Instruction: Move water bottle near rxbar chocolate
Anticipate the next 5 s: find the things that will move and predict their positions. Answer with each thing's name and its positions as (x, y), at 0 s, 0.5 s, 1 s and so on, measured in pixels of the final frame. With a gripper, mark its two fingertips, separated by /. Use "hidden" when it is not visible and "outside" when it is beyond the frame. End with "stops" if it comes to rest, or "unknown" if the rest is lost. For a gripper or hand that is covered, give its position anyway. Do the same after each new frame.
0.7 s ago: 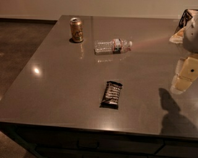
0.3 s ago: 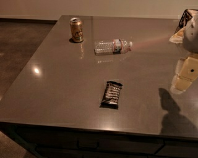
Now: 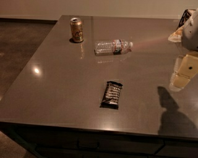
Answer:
robot gripper: (175, 89)/(177, 69) (162, 78)/(163, 61) (150, 71)/(152, 55) (141, 65)/(142, 51) (134, 62)/(135, 48) (129, 58)/(130, 45) (124, 56)/(125, 43) (122, 55)/(123, 43) (120, 52)/(121, 44) (120, 50)/(121, 44) (123, 50)/(123, 44)

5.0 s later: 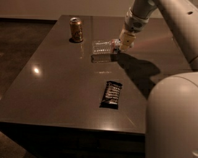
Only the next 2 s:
clear plastic water bottle: (112, 46) (115, 56) (117, 67) (118, 74) (118, 76)
robot gripper: (123, 50)/(123, 44) (128, 60)/(127, 53) (131, 69)/(129, 61) (132, 77)/(130, 68) (132, 80)/(130, 71)

